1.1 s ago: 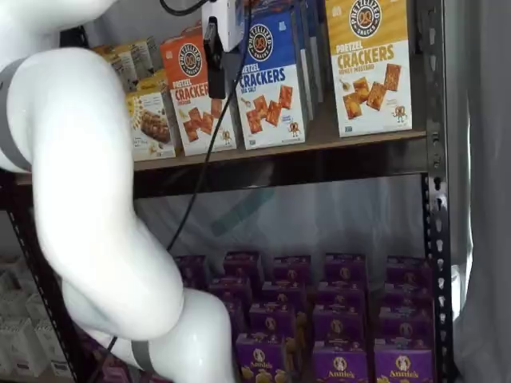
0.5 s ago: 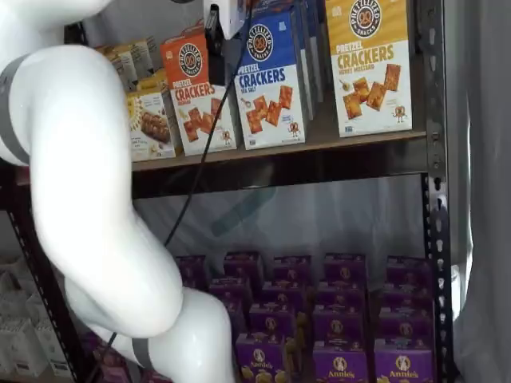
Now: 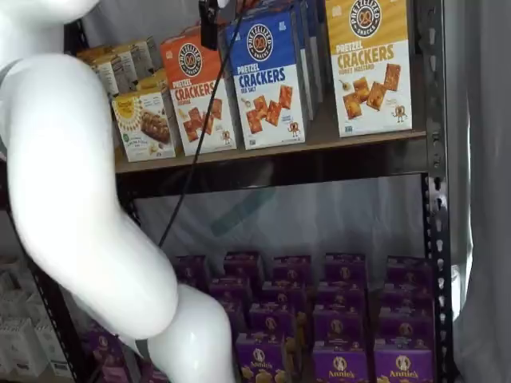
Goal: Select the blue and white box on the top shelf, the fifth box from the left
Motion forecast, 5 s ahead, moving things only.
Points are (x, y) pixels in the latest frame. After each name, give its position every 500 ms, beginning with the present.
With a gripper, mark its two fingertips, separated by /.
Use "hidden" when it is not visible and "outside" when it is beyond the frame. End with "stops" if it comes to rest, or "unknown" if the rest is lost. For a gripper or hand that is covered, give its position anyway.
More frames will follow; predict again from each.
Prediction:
black two-finger gripper: (208, 49)/(217, 48) (219, 35)/(227, 35) (226, 37)/(234, 38) (234, 39)/(241, 41) (241, 41)/(247, 43) (247, 42)/(252, 44) (248, 46)/(253, 48) (248, 51)/(254, 53) (250, 54)/(255, 55) stops

